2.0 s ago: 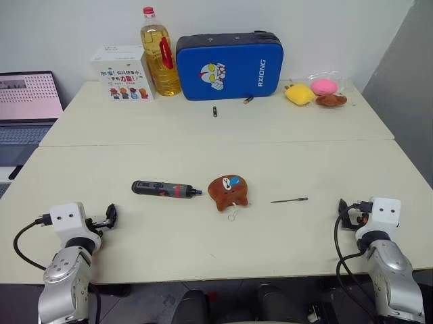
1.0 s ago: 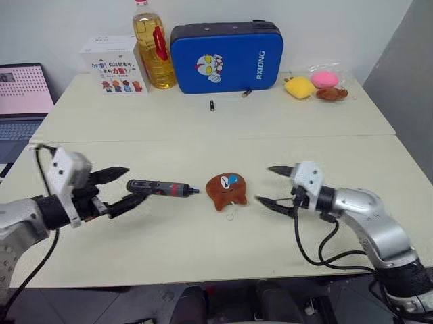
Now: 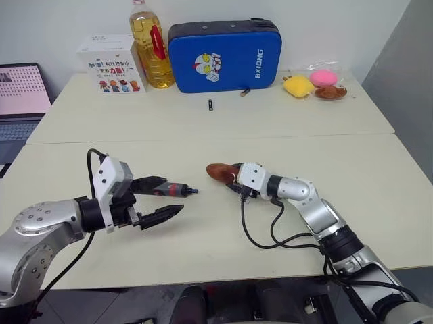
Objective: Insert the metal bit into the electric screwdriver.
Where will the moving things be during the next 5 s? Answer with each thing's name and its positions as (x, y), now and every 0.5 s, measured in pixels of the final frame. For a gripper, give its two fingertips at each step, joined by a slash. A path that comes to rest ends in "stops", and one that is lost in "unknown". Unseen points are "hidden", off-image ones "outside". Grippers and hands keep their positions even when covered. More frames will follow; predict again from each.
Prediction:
brown bear plush keychain: (225, 173) (251, 158) (282, 143) (301, 134) stops
dark gray electric screwdriver: (162, 188) (162, 188) (162, 188) (162, 188) (162, 188) (162, 188) (162, 188) (162, 188) (161, 187) (161, 184) (221, 138)
left gripper: (184, 205)/(167, 180) (194, 192)/(177, 164) (206, 177)/(189, 149) (210, 171)/(195, 141) (194, 183)/(188, 153) (178, 194)/(181, 164) (172, 205)/(180, 177) (178, 204)/(183, 178) (177, 201)/(181, 180) (181, 196)/(183, 181) (239, 131)/(235, 118)
right gripper: (225, 184)/(230, 166) (248, 165)/(260, 147) (274, 149)/(293, 127) (284, 144)/(308, 120) (263, 171)/(283, 143) (242, 197)/(258, 167) (232, 211)/(247, 182) (232, 211)/(248, 182) (231, 211)/(247, 181) (229, 207)/(244, 176) (246, 174)/(262, 145)

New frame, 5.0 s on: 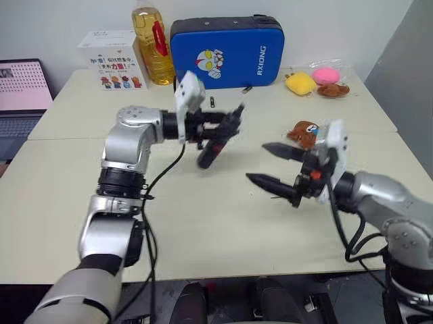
dark gray electric screwdriver: (221, 138) (233, 152) (227, 158) (227, 159) (225, 160) (225, 161) (224, 160) (222, 159) (232, 148) (242, 144) (246, 138)
long metal bit: (288, 198) (288, 198) (288, 198) (288, 198) (288, 198) (288, 200) (288, 203) (265, 122) (264, 69) (257, 68) (256, 67)
left gripper: (239, 131)/(235, 118) (248, 136)/(235, 128) (239, 146)/(227, 136) (239, 147)/(227, 138) (237, 149)/(224, 139) (237, 149)/(224, 139) (236, 148)/(223, 139) (233, 146)/(221, 137) (244, 134)/(231, 126) (255, 131)/(242, 123) (258, 124)/(244, 118)
right gripper: (246, 174)/(262, 145) (250, 161)/(265, 138) (254, 172)/(269, 147) (284, 211)/(281, 181) (288, 216)/(281, 188) (285, 210)/(281, 198) (283, 206)/(282, 201) (262, 120)/(264, 117) (262, 68)/(265, 64) (255, 66)/(258, 63) (254, 66)/(258, 63)

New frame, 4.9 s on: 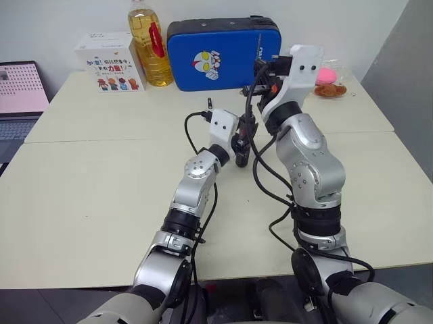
long metal bit: (256, 66) (255, 71) (255, 77) (254, 81) (254, 81) (254, 82) (254, 81) (254, 81) (253, 81) stops
right gripper: (254, 65)/(258, 61) (254, 71)/(258, 68) (253, 77)/(257, 74) (252, 81)/(256, 79) (252, 82)/(256, 79) (252, 82)/(256, 80) (252, 83)/(256, 80) (251, 83)/(255, 80) (250, 85)/(254, 82) (249, 89)/(253, 86) (249, 91)/(253, 88)

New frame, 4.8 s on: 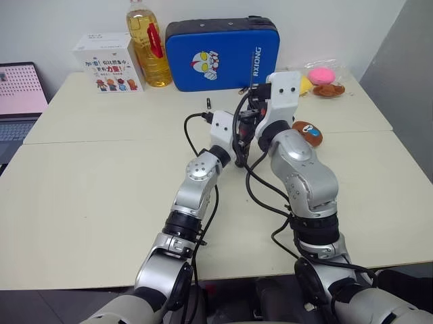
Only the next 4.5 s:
dark gray electric screwdriver: (244, 138) (245, 138) (246, 138) (246, 138) (218, 143) (183, 149) (149, 155) (159, 165) stops
long metal bit: (251, 83) (252, 86) (254, 89) (254, 90) (236, 103) (213, 118) (190, 133) (209, 155) (210, 163) (209, 163)
left gripper: (256, 126)/(243, 119) (257, 126)/(244, 119) (257, 126)/(244, 119) (257, 126)/(244, 119) (232, 135)/(222, 126) (200, 145)/(194, 134) (168, 155)/(166, 142) (182, 170)/(179, 154) (176, 168)/(171, 144) (156, 154)/(146, 125)
right gripper: (248, 90)/(252, 88) (250, 92)/(254, 90) (251, 95)/(256, 92) (250, 98)/(255, 95) (251, 131)/(259, 120) (256, 159)/(265, 139) (261, 186)/(271, 157) (260, 189)/(271, 160) (262, 188)/(273, 160) (270, 184)/(279, 156)

